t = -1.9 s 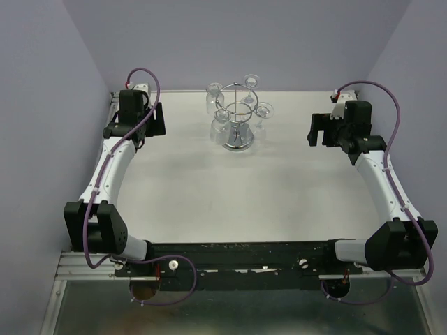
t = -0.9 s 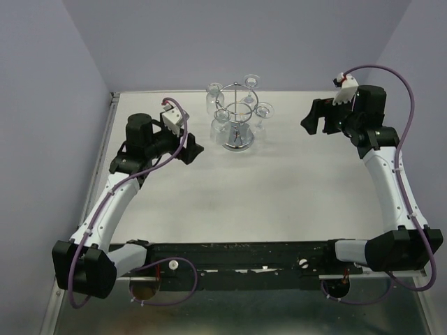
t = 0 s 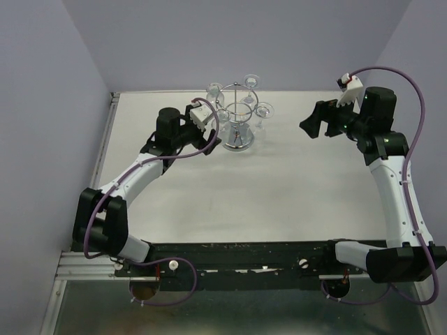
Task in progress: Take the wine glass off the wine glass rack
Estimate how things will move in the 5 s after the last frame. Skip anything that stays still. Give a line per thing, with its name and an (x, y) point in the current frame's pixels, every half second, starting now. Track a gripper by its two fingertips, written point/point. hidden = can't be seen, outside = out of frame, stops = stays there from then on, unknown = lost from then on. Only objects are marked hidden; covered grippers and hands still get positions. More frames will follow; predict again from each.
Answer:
short clear glass with straight-sided bowl: (220, 128) (220, 128) (220, 128) (220, 128) (220, 126) (219, 126) (214, 129) (203, 132) (193, 110) (192, 105) (194, 112)
robot's left gripper: (207, 124)/(221, 140) (212, 117)/(228, 133) (215, 119)/(228, 132) (215, 119)/(227, 131) (214, 118)/(227, 130) (212, 119)/(225, 131) (210, 122)/(223, 135) (196, 129)/(211, 139) (178, 93)/(193, 93) (197, 102)/(201, 92) (201, 116)/(200, 99)
robot's right gripper: (302, 123)/(323, 118) (301, 126)/(322, 121) (301, 127)/(322, 121) (300, 128)/(321, 123) (300, 128)/(321, 123) (299, 129)/(320, 124) (299, 129)/(319, 124) (298, 130)/(317, 124) (275, 121)/(292, 99) (222, 119)/(236, 95) (207, 117)/(215, 101)

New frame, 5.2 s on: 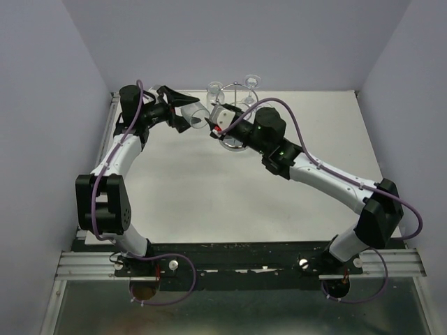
short clear glass with straight-sided bowl: (193, 113) (192, 117) (192, 120) (191, 120) (188, 112) (252, 98) (358, 84) (342, 117) (337, 126) (336, 135) (337, 137)
robot's left gripper: (200, 117)/(198, 99) (200, 121)/(197, 102) (199, 123)/(196, 104) (200, 126)/(197, 107) (194, 126)/(191, 102) (170, 103)/(176, 91) (167, 125)/(181, 122) (169, 136)/(183, 133) (173, 147)/(187, 143) (172, 148)/(186, 146) (172, 151)/(186, 149)
robot's right gripper: (204, 118)/(211, 104) (200, 116)/(205, 105) (201, 114)/(205, 107) (201, 115)/(203, 112) (195, 106)/(195, 106) (249, 65)/(249, 65) (371, 80)/(371, 80) (354, 113)/(354, 113) (348, 120)/(348, 120) (346, 128)/(346, 128) (347, 130)/(347, 130)

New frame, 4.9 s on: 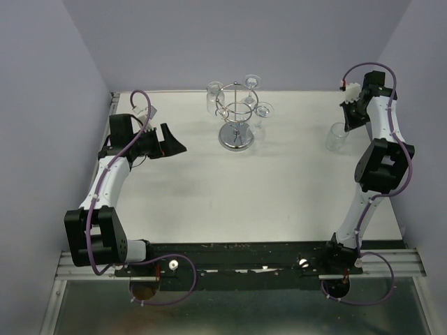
robot's left gripper: (172, 151)/(186, 148) (176, 153)/(190, 152) (181, 152)/(194, 152) (178, 153)/(192, 151) (171, 148)/(187, 150) (153, 138)/(169, 153) (151, 145)/(167, 161) stops
robot's right gripper: (346, 130)/(346, 130) (346, 130)/(349, 129) (345, 117)/(356, 115) (328, 93)/(353, 81) (305, 122)/(319, 110) (285, 133)/(290, 118) (263, 138)/(266, 127) (260, 132)/(264, 123) (256, 123)/(260, 116) (253, 124)/(256, 119) (256, 122)/(256, 122)

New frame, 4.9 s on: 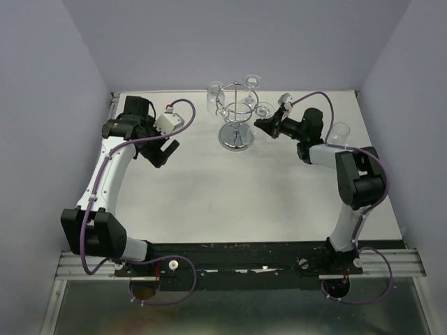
long-stemmed clear wine glass: (260, 128) (265, 125) (270, 128) (276, 130) (270, 117) (264, 123) (262, 137) (261, 140) (260, 140) (259, 140) (254, 141)
robot's left gripper: (150, 146)/(166, 162) (160, 144)/(175, 159) (172, 137)/(187, 152) (187, 110)/(204, 132) (191, 90)/(209, 111) (222, 113)/(230, 137) (234, 91)/(244, 112) (241, 94)/(247, 112) (246, 99)/(248, 111) (248, 104)/(249, 110) (249, 112)/(249, 112)
robot's right gripper: (256, 121)/(256, 121) (260, 117)/(260, 117) (266, 119)/(266, 118) (276, 122)/(276, 122) (268, 97)/(268, 97) (261, 108)/(261, 108) (256, 126)/(256, 126) (253, 132)/(253, 132) (251, 130)/(251, 130) (249, 130)/(249, 130) (246, 137)/(250, 124)

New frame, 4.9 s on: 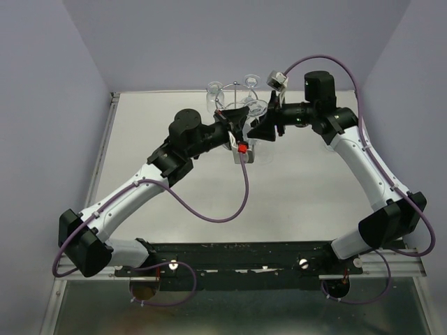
long-stemmed clear wine glass: (258, 137) (236, 154) (228, 178) (231, 171) (232, 160) (233, 151) (233, 149) (233, 145) (235, 147) (260, 147) (301, 136)
robot's left gripper: (250, 111)/(250, 111) (222, 121)/(222, 121) (203, 152)/(203, 152) (208, 162)/(208, 162) (213, 157)/(213, 157) (214, 150)/(214, 150) (214, 149)/(214, 149) (215, 147)/(215, 147) (215, 145)/(216, 145) (212, 153)/(214, 151) (208, 151)/(211, 150)
robot's right gripper: (247, 135)/(250, 125) (256, 136)/(261, 116) (261, 139)/(266, 114) (255, 158)/(254, 130) (247, 170)/(241, 142) (243, 167)/(237, 138) (237, 162)/(233, 133) (236, 160)/(232, 132) (235, 155)/(232, 131) (260, 157)/(263, 137) (300, 136)/(312, 125)

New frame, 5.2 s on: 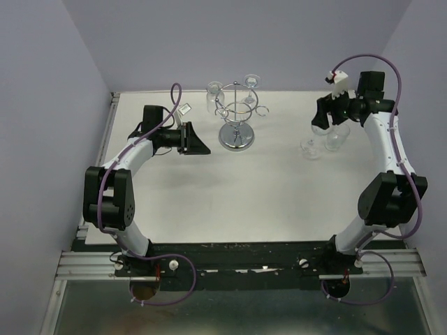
long-stemmed clear wine glass: (318, 132) (323, 117) (329, 118) (332, 118) (335, 117) stops
robot's left gripper: (208, 151)/(210, 150) (205, 153)/(208, 153) (203, 160)/(207, 160) (202, 160)/(206, 161) (202, 160)/(206, 161) (201, 153)/(208, 154) (193, 110)/(205, 121) (193, 105)/(209, 123) (200, 111)/(217, 129) (199, 105)/(216, 121) (192, 95)/(210, 110)
robot's right gripper: (312, 121)/(326, 113) (317, 106)/(333, 100) (322, 108)/(338, 102) (325, 108)/(341, 103) (327, 105)/(348, 101) (325, 91)/(346, 84) (305, 96)/(319, 85) (278, 113)/(286, 101) (278, 98)/(286, 90) (266, 100)/(275, 91) (259, 106)/(266, 96)

